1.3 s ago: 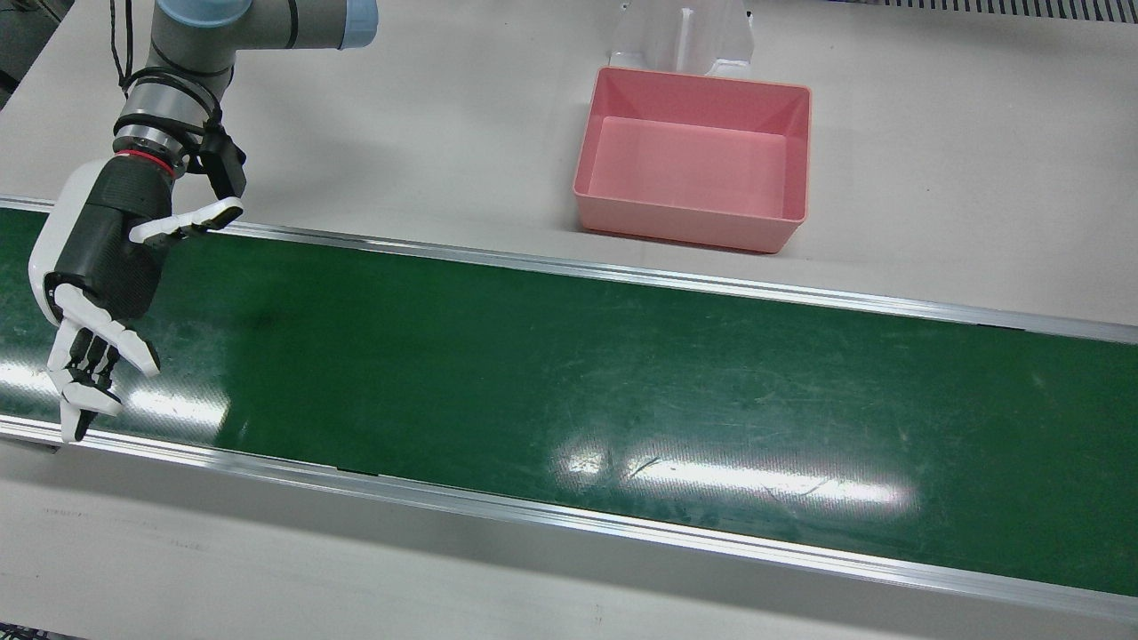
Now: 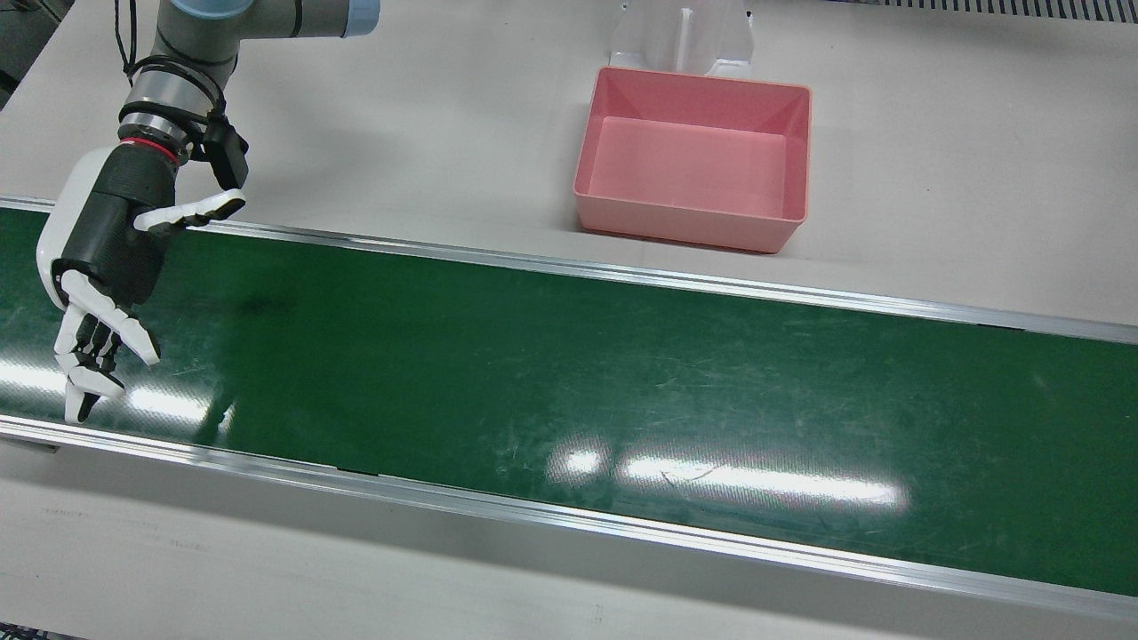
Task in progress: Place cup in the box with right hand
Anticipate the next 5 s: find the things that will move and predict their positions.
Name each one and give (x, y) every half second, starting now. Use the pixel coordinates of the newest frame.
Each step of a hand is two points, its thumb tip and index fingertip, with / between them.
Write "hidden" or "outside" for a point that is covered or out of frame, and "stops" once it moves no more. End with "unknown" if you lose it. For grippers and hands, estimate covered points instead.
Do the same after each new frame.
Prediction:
robot hand: (244, 197)/(156, 361) (240, 198)/(159, 360) (237, 200)/(162, 360) (233, 201)/(165, 359) (226, 199)/(155, 356) (218, 197)/(144, 354) (213, 195)/(137, 353) (207, 193)/(130, 351) (201, 190)/(123, 350) (192, 186)/(111, 347) (182, 176)/(97, 339)

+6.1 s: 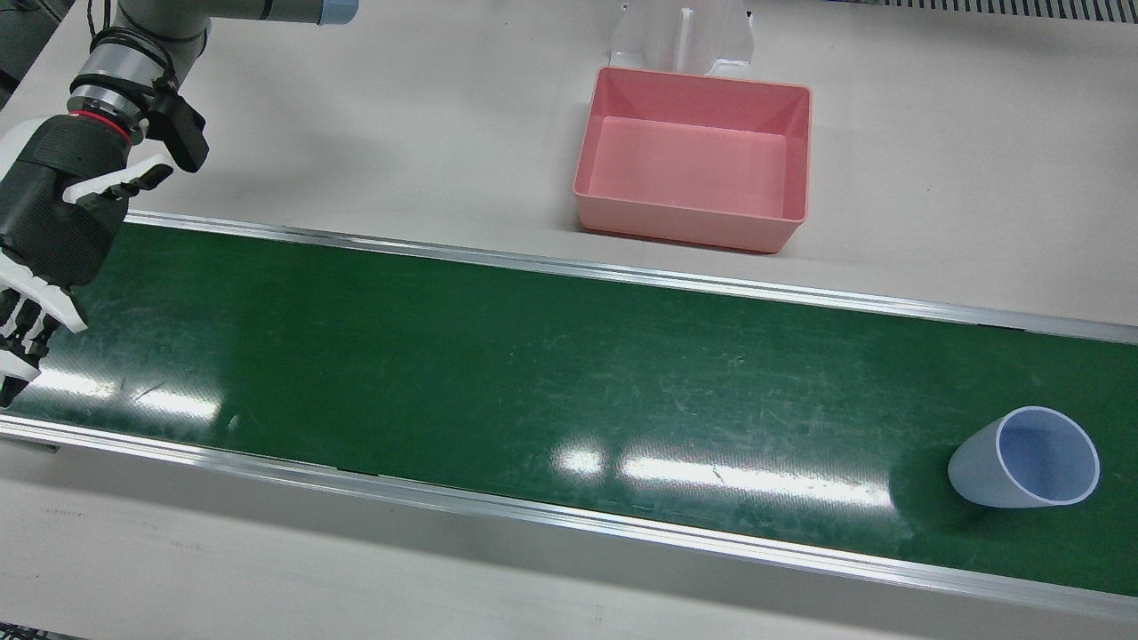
blue plastic cup: (1028, 459) (1004, 455) (966, 449) (919, 443) (870, 436) (821, 428) (782, 422) (744, 416) (700, 410) (654, 403) (616, 398)
robot hand: (171, 167)/(84, 329) (186, 177)/(107, 338) (225, 204)/(157, 360) (281, 243)/(225, 391) (303, 260)/(247, 411) (311, 269)/(250, 427) (320, 276)/(265, 427) (328, 284)/(283, 423) (333, 288)/(289, 425) stops

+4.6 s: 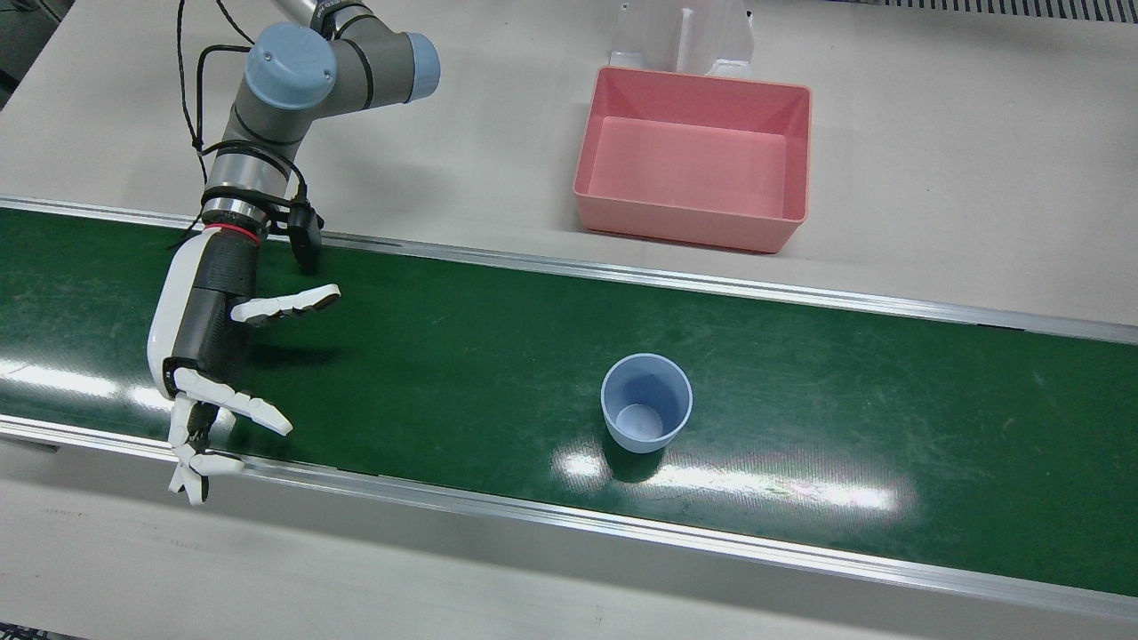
blue plastic cup: (645, 402) (610, 397) (575, 392) (538, 387) (495, 381) (451, 375) (413, 370) (385, 366) (357, 363) (344, 357) (331, 351)
robot hand: (338, 292)/(290, 430) (338, 293)/(290, 431) (338, 295)/(290, 431) (340, 296)/(292, 432) (353, 293)/(307, 431) (367, 290)/(321, 431) (377, 288)/(332, 430) (380, 288)/(337, 429) (384, 288)/(341, 428) (387, 296)/(337, 418) (389, 303)/(333, 407)

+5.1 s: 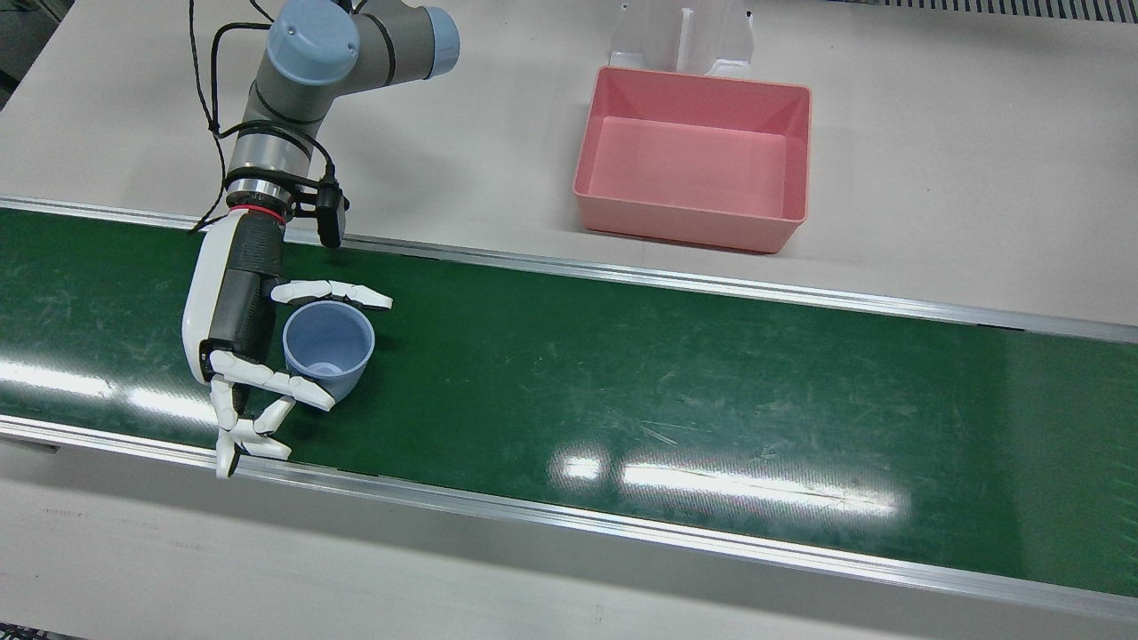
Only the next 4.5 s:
blue plastic cup: (329, 350) (326, 248) (471, 133) (586, 95) (628, 105) (670, 116) (671, 137) (662, 155) (643, 147) (624, 138)
robot hand: (389, 304)/(333, 405) (387, 193)/(330, 292) (505, 56)/(500, 164) (601, 10)/(629, 121) (638, 24)/(669, 130) (676, 37)/(710, 139) (685, 20)/(718, 122) (655, 6)/(684, 113) (475, 42)/(480, 168) (295, 77)/(276, 223)

